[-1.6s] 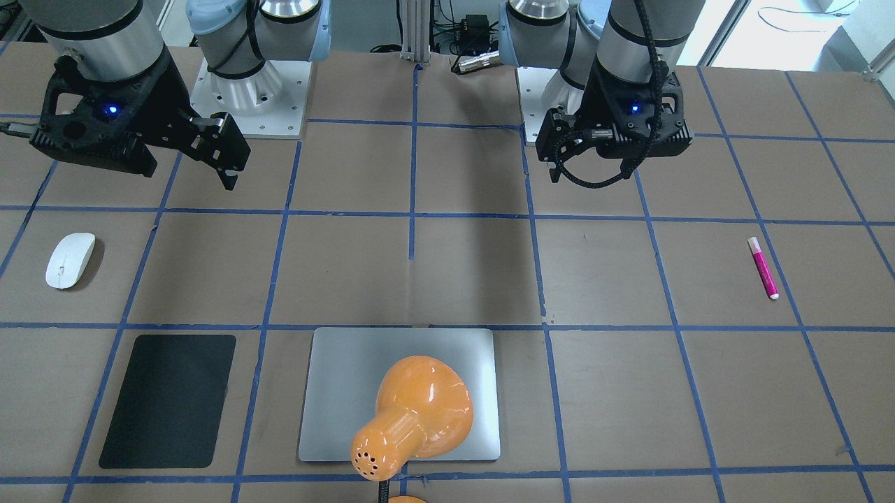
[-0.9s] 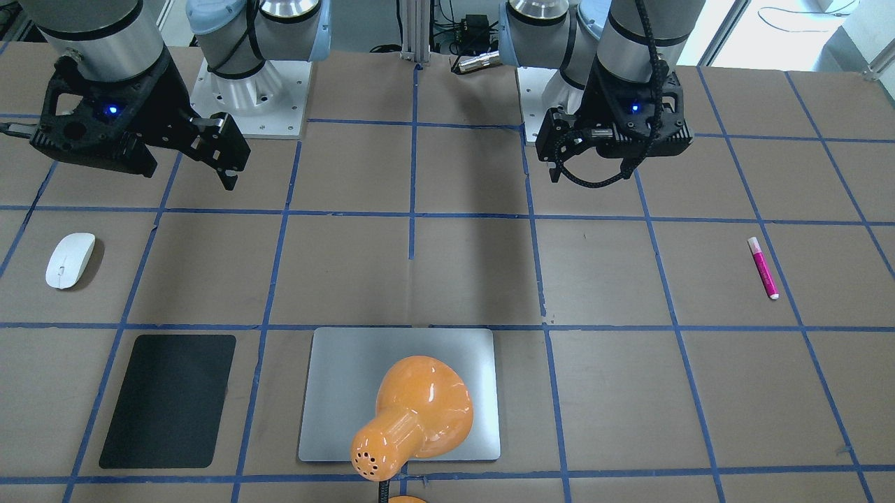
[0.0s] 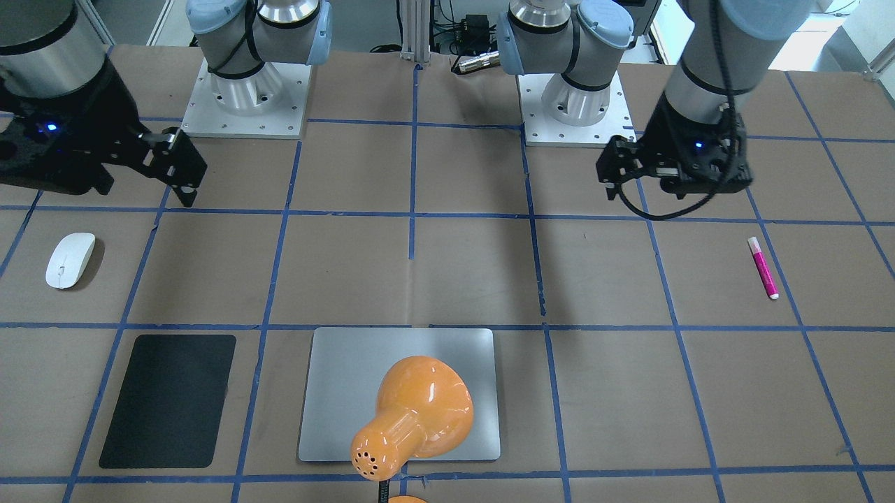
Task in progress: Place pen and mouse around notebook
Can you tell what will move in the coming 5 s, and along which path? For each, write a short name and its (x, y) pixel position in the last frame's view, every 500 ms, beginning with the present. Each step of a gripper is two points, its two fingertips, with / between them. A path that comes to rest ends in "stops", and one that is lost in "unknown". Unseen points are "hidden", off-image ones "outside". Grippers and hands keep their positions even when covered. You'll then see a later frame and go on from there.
white computer mouse: (70, 260) (70, 260) (70, 260) (70, 260) (70, 260) (67, 260) (64, 261) (62, 261) (92, 309) (123, 357) (147, 393)
pink marker pen: (764, 268) (764, 268) (764, 268) (764, 268) (764, 268) (764, 266) (765, 265) (766, 263) (665, 252) (562, 242) (474, 239)
robot's left gripper: (670, 195)/(608, 196) (776, 232)/(726, 242) (802, 262)/(756, 267) (792, 265)/(752, 268) (776, 271)/(751, 274) (768, 273)/(755, 275) (767, 272)/(759, 273) (760, 265)/(752, 266) (692, 245)/(684, 248) (568, 236)/(562, 242) (460, 243)/(457, 251)
robot's right gripper: (190, 200)/(113, 189) (50, 229)/outside (35, 253)/outside (83, 262)/(32, 258) (94, 257)/(46, 255) (96, 260)/(50, 258) (93, 261)/(60, 260) (82, 270)/(49, 269) (114, 326)/(74, 327) (172, 371)/(135, 371) (174, 394)/(137, 393)

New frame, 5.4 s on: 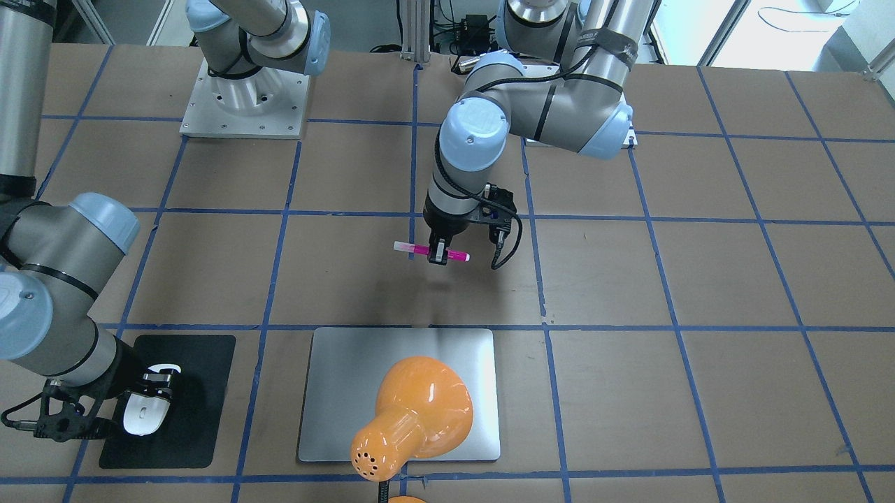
pink marker pen: (431, 251) (426, 263) (420, 274) stops
robot's left gripper: (428, 253)/(426, 261) (422, 269)/(421, 277) (423, 269)/(421, 284) (432, 258)/(420, 293) (491, 246)/(471, 287) (613, 218)/(583, 255) (657, 203)/(610, 224) (629, 189)/(569, 201) (615, 201)/(551, 212) (615, 202)/(552, 211) (631, 200)/(567, 206)
robot's right gripper: (180, 396)/(144, 395) (192, 393)/(155, 393) (189, 381)/(133, 381) (188, 281)/(124, 280) (213, 172)/(144, 165) (248, 160)/(177, 153) (247, 161)/(175, 155) (243, 164)/(169, 158) (239, 167)/(164, 160) stops

